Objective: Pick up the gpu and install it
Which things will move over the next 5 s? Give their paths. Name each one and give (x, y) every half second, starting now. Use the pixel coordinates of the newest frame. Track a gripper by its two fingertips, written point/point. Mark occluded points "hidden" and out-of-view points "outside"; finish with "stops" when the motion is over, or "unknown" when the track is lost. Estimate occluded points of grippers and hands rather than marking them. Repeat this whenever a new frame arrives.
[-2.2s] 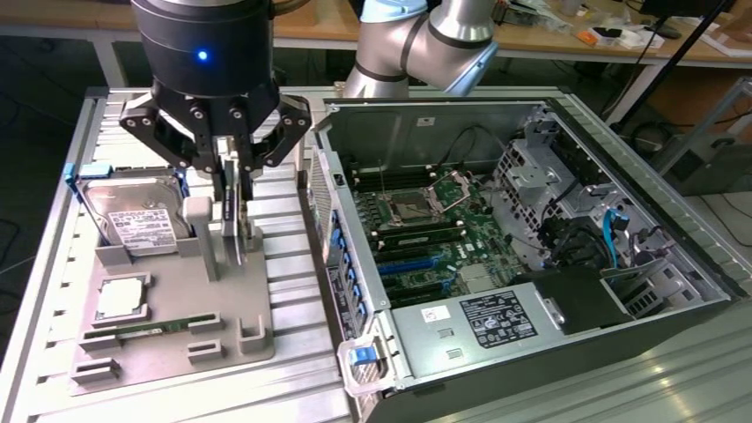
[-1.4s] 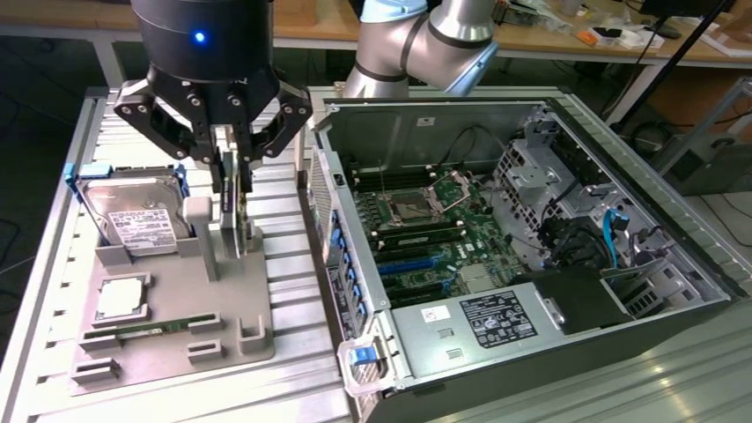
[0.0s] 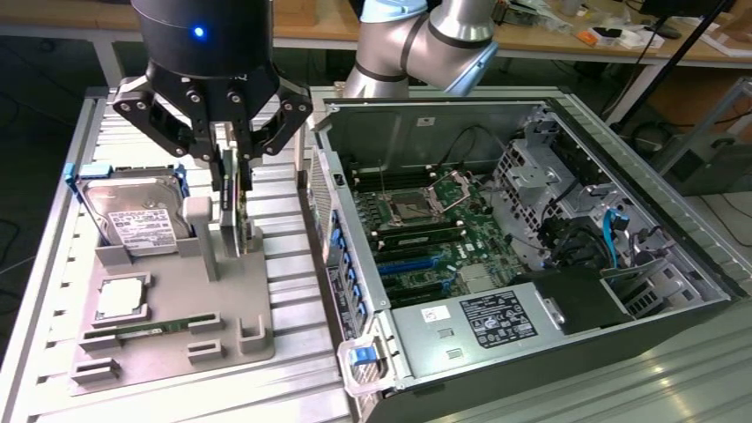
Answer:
graphics card with black fan: (233, 197) (238, 196) (242, 195) (259, 193) (284, 190) (309, 187) (337, 186) (342, 180) (357, 177) (380, 176) (388, 175)
gripper: (244, 183)/(223, 183) (247, 182)/(226, 183) (255, 182)/(234, 182) (266, 181)/(246, 181) (283, 179)/(264, 180) (320, 176)/(302, 177) (343, 174)/(325, 175) (349, 169)/(331, 169) (368, 167)/(350, 168) (388, 166)/(370, 166) (403, 164)/(386, 165)

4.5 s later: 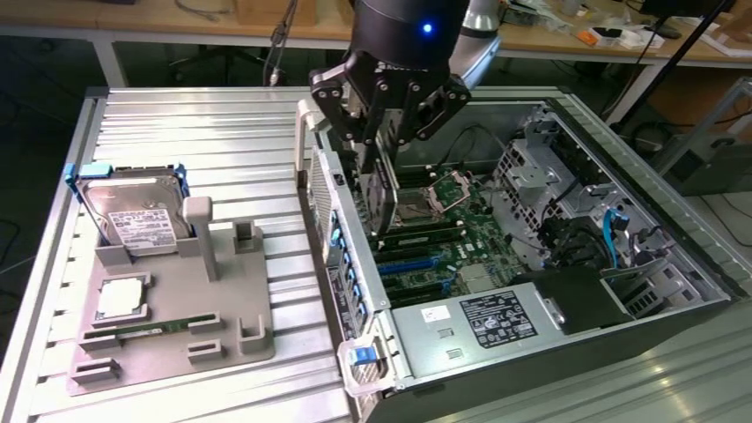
graphics card with black fan: (380, 176) (388, 175) (397, 174) (406, 173) (417, 171) (432, 169) (449, 167) (461, 165) (472, 163) (480, 162) (487, 161)
gripper: (388, 166)/(370, 166) (403, 164)/(386, 165) (406, 164)/(389, 165) (407, 164)/(391, 165) (421, 163)/(404, 164) (439, 161)/(424, 162) (456, 160)/(441, 161) (469, 159)/(455, 160) (480, 158)/(466, 159) (487, 157)/(473, 158) (494, 157)/(480, 158)

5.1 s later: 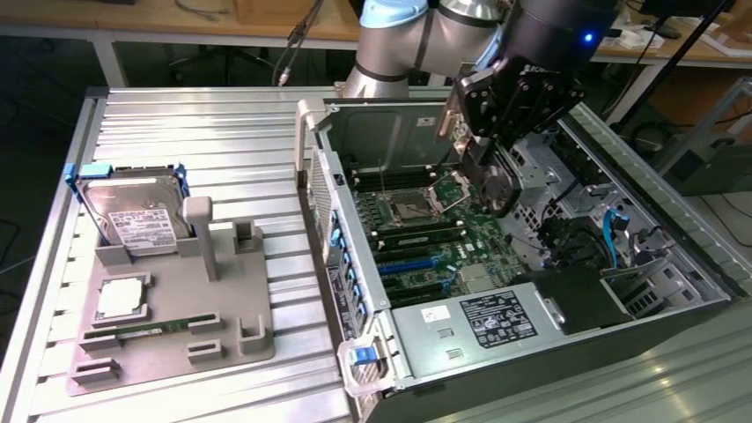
graphics card with black fan: (489, 161) (497, 160) (504, 160) (512, 159) (515, 158) stops
gripper: (495, 157)/(481, 158) (502, 156)/(488, 157) (510, 156)/(496, 156) (520, 155)/(507, 156) (526, 154)/(513, 155) stops

